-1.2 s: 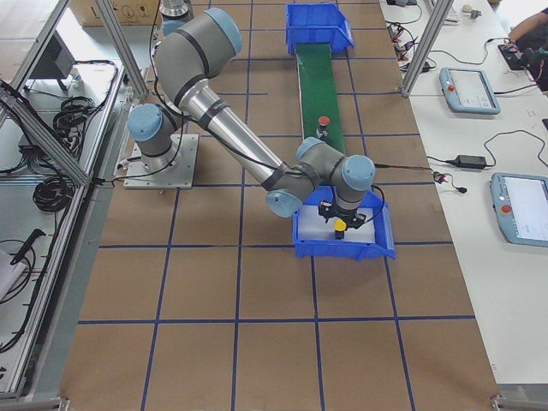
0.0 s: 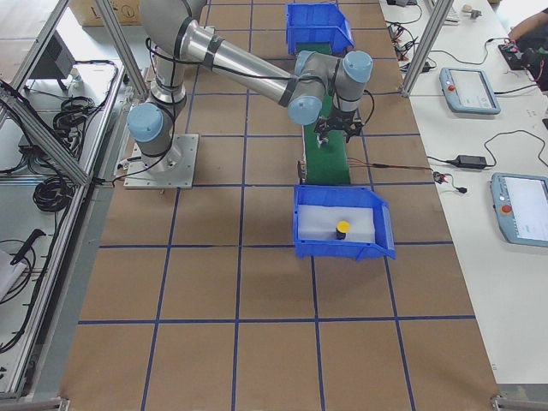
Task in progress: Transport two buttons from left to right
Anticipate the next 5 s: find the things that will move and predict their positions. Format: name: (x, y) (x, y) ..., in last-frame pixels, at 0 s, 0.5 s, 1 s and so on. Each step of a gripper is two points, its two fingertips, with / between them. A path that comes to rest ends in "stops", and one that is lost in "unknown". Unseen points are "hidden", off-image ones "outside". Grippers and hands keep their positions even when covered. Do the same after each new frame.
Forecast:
red push button: (323, 138) (323, 139) (324, 140) (325, 141) (328, 157) (331, 179) (334, 201) (336, 211) (339, 215) stops
robot gripper: (323, 140)/(348, 141) (317, 140)/(342, 142) (313, 140)/(337, 142) (319, 140)/(333, 142) (322, 155)/(334, 158) (326, 178)/(337, 181) (329, 201)/(340, 203) (325, 205)/(342, 210) (319, 201)/(345, 209) (316, 185)/(346, 193) (314, 153)/(338, 157)

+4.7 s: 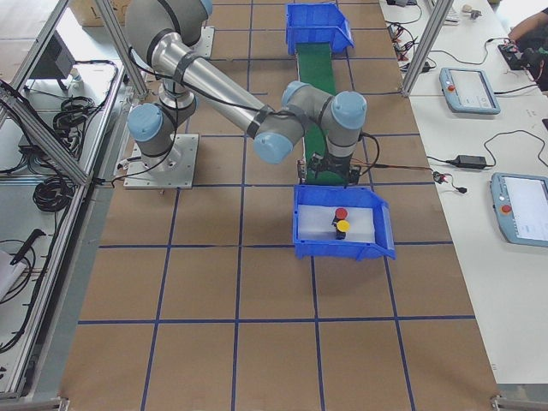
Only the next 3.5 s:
robot gripper: (315, 178)/(346, 186) (314, 139)/(334, 141) (313, 99)/(322, 97) (311, 80)/(315, 74) (309, 78)/(313, 72) (307, 77)/(311, 69) stops

